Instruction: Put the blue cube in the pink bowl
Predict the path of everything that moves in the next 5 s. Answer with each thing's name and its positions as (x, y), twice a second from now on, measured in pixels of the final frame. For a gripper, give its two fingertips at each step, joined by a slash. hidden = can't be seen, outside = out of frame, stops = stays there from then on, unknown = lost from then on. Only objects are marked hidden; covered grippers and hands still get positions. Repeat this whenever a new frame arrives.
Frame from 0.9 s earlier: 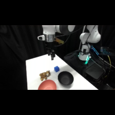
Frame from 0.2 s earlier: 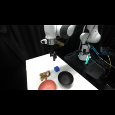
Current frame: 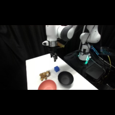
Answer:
blue cube: (57, 69) (57, 69) (57, 69) (57, 69) (57, 69) (57, 68) (56, 66) (56, 63) (56, 61) (55, 61) (55, 64)
gripper: (52, 57)/(55, 61) (54, 60)/(57, 63) (55, 63)/(58, 66) (55, 65)/(58, 69) (56, 67)/(59, 71) (56, 68)/(57, 70) (55, 66)/(56, 68) (55, 63)/(57, 65) (55, 61)/(57, 63) (55, 60)/(57, 63) (54, 63)/(57, 65)

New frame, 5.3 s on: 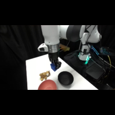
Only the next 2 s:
blue cube: (55, 67) (51, 72) (46, 80) (46, 86) (49, 89)
gripper: (54, 66)/(57, 69) (50, 71)/(53, 74) (46, 78)/(48, 82) (46, 84)/(48, 88) (46, 85)/(49, 92)

